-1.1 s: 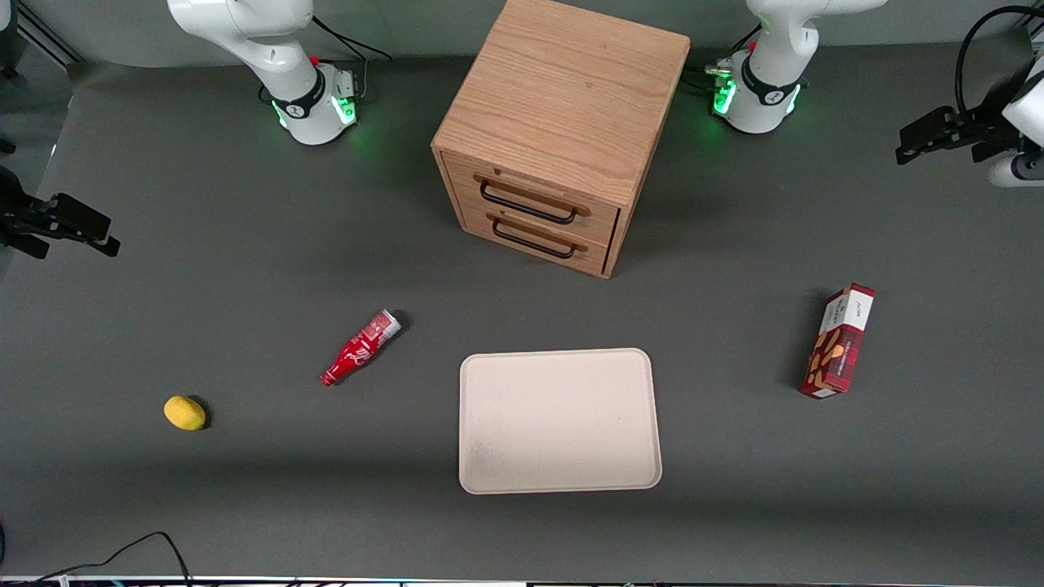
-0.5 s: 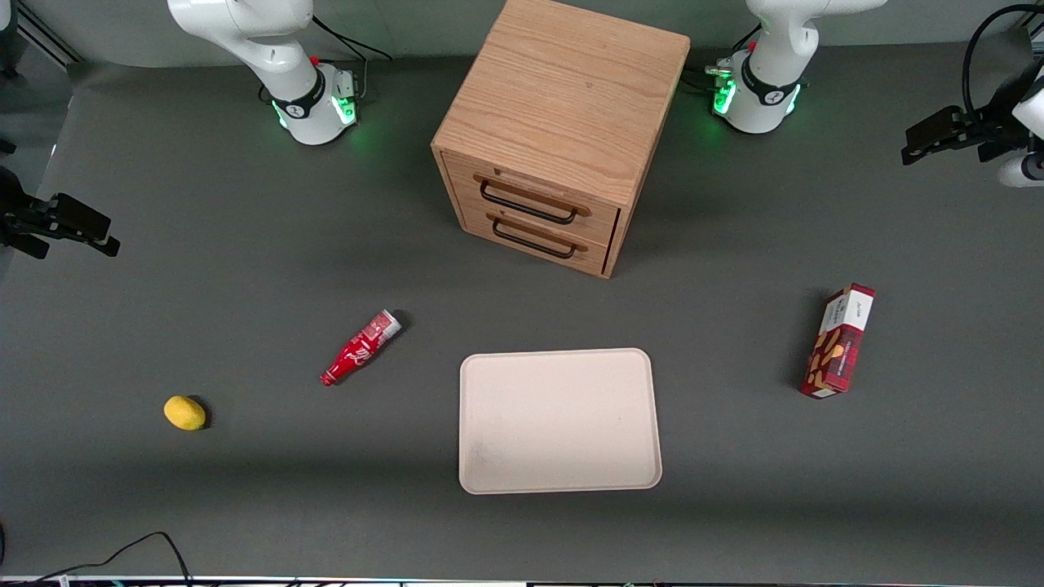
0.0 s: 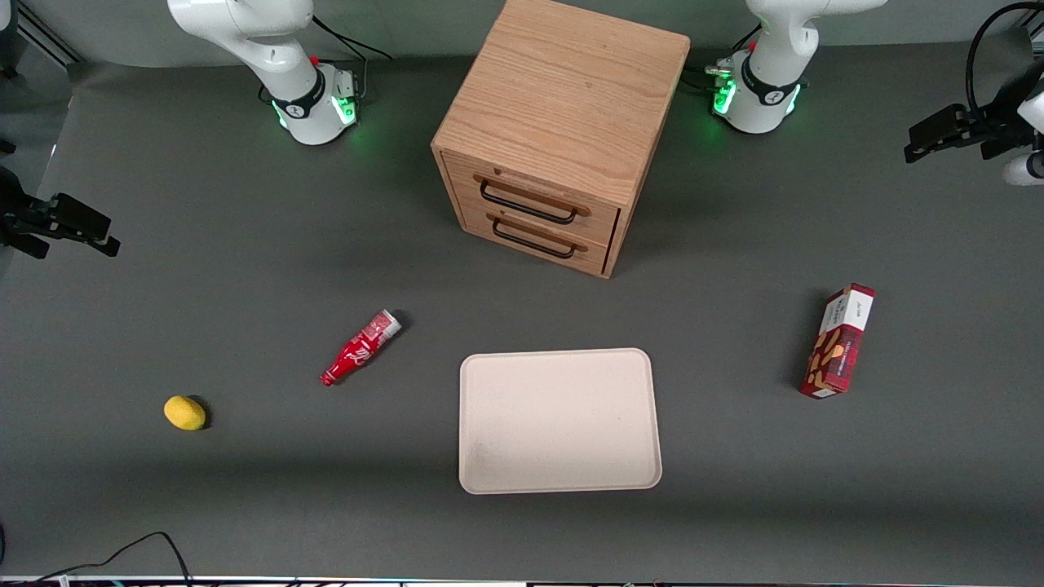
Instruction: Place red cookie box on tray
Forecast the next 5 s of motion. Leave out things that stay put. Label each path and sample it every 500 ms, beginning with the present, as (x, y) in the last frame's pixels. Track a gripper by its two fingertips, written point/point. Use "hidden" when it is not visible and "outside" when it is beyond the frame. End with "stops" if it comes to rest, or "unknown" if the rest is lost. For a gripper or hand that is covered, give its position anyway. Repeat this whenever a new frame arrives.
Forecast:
red cookie box: (837, 341) (837, 341) (837, 341) (837, 341) (837, 341) (838, 341) (838, 341) (855, 332) (872, 322) (759, 339) (665, 384)
gripper: (908, 157)/(979, 154) (908, 156)/(980, 152) (944, 166)/(1020, 167) (887, 295)/(940, 315) (843, 327)/(887, 348) (824, 331)/(863, 349) (834, 336)/(847, 343) (856, 340)/(869, 346) (893, 319)/(911, 323) (746, 323)/(764, 322) (642, 387)/(656, 386)

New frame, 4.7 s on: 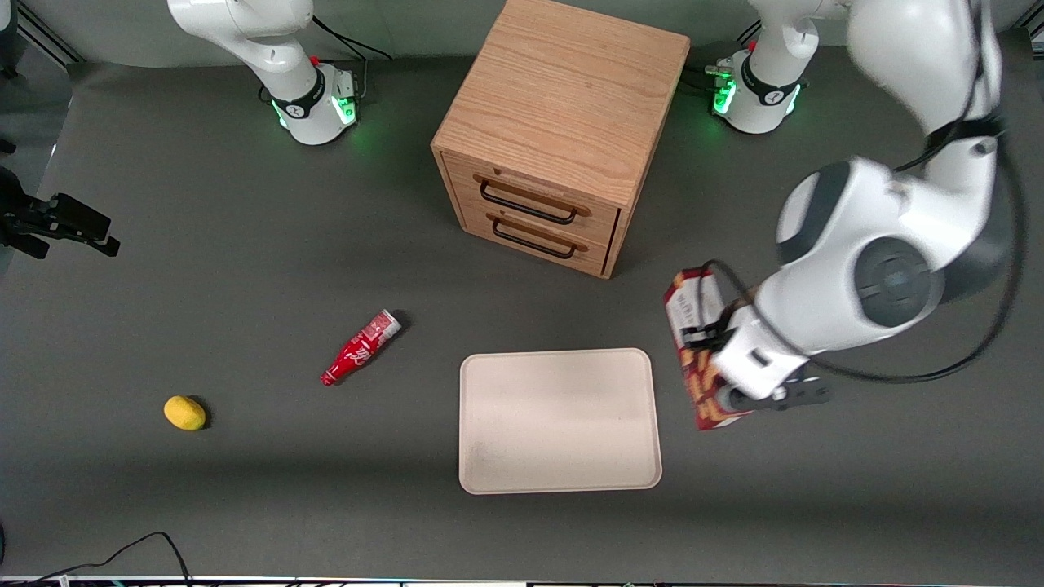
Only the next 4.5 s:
red cookie box: (706, 347) (646, 401) (643, 401) (639, 400) stops
gripper: (697, 344)/(714, 343) (637, 398)/(651, 397) (636, 398)/(650, 397) (624, 392)/(647, 393) (624, 403)/(672, 403) (730, 385)/(789, 376) (889, 257)/(962, 254) (925, 162)/(994, 160) stops

